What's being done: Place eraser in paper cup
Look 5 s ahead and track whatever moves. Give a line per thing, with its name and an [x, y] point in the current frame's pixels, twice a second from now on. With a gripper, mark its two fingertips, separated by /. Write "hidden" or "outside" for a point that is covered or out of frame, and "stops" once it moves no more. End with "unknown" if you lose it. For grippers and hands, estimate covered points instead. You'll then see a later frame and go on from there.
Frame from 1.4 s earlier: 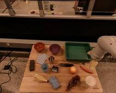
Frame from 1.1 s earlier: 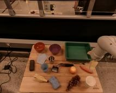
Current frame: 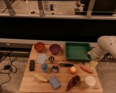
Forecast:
robot's right gripper: [90, 69]/[88, 54] [90, 69]/[88, 54] [90, 69]/[88, 54] [90, 69]/[88, 54] [90, 69]/[88, 54] [90, 69]/[88, 54] [90, 69]/[88, 54] [90, 69]/[87, 55] [82, 73]/[77, 57] [72, 77]/[66, 61] [62, 79]/[59, 63]

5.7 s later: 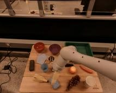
robot's right gripper: [52, 82]/[50, 65] [52, 82]/[50, 65] [51, 82]/[48, 66] [39, 82]/[37, 67] [33, 80]/[29, 66] [29, 77]/[25, 64] [25, 77]/[21, 64] [25, 76]/[22, 64] [26, 70]/[23, 58] [27, 72]/[25, 60] [28, 73]/[25, 61]

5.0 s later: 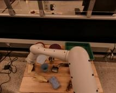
robot's right gripper: [28, 73]/[25, 61] [26, 72]/[23, 60] [29, 70]/[26, 58] [30, 69]/[27, 58] stops

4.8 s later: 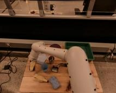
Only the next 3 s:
robot's right gripper: [30, 69]/[28, 58] [31, 69]/[28, 58] [31, 70]/[29, 59] [32, 70]/[30, 59] [32, 71]/[30, 60] [32, 71]/[30, 61] [32, 71]/[30, 61]

